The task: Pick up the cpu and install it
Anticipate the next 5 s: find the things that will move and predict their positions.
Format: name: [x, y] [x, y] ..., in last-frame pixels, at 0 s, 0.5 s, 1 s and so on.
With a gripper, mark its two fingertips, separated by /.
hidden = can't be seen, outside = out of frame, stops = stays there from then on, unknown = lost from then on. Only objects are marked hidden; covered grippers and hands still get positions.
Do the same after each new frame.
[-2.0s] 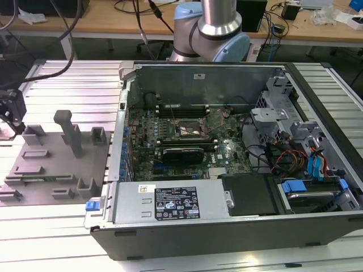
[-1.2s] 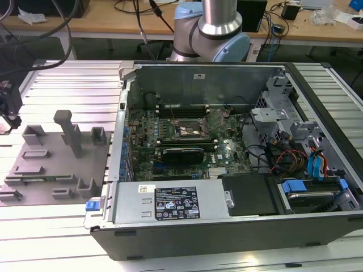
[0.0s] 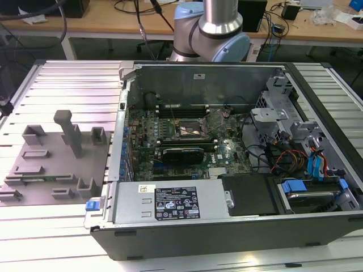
gripper: [16, 131]/outside [12, 125]/outside [8, 120]/outside [4, 115]/outside [0, 109]/outside outside outside [3, 107]/outside [11, 107]/outside [17, 107]/outside [25, 107]/outside

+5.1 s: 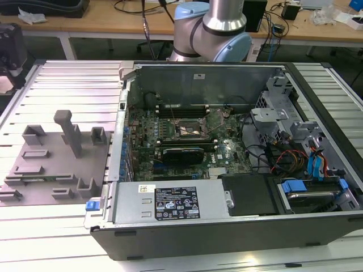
square silver CPU: [2, 86] [9, 86] [17, 86] [24, 86] [32, 86] [39, 86] [48, 85] [61, 85] [73, 85] [85, 85] [96, 85]
gripper: [27, 107]/[1, 107] [35, 106]/[9, 107] [43, 106]/[17, 106] [49, 106]/[23, 106] [56, 105]/[31, 106] [63, 105]/[37, 106] [69, 105]/[44, 106] [78, 105]/[53, 105] [89, 104]/[64, 105] [104, 104]/[79, 104] [114, 104]/[89, 104]

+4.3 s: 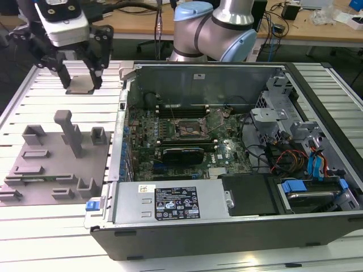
square silver CPU: [81, 85] [91, 85] [102, 85] [115, 85] [130, 85] [144, 85] [157, 85] [158, 85] [159, 88] [160, 92] [163, 97]
gripper: [97, 104]/[73, 105] [110, 104]/[85, 104] [120, 103]/[95, 104] [131, 103]/[106, 103] [144, 102]/[119, 103] [158, 102]/[134, 102] [171, 102]/[147, 102] [173, 102]/[149, 102] [173, 103]/[150, 104] [174, 108]/[151, 108] [175, 112]/[152, 112]

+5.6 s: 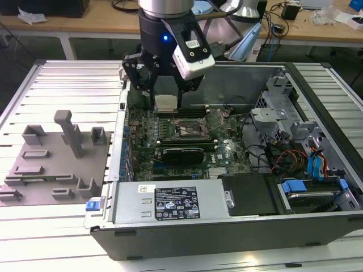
square silver CPU: [166, 104] [168, 104] [171, 105] [174, 106] [177, 107] [181, 108] [184, 109] [187, 111] [190, 112] stops
gripper: [178, 117]/[156, 117] [180, 119]/[159, 119] [183, 119]/[162, 119] [185, 120]/[165, 120] [188, 118]/[168, 118] [194, 119]/[175, 119] [195, 120]/[177, 120] [195, 120]/[177, 121] [197, 122]/[179, 122] [201, 123]/[183, 124] [201, 122]/[184, 123]

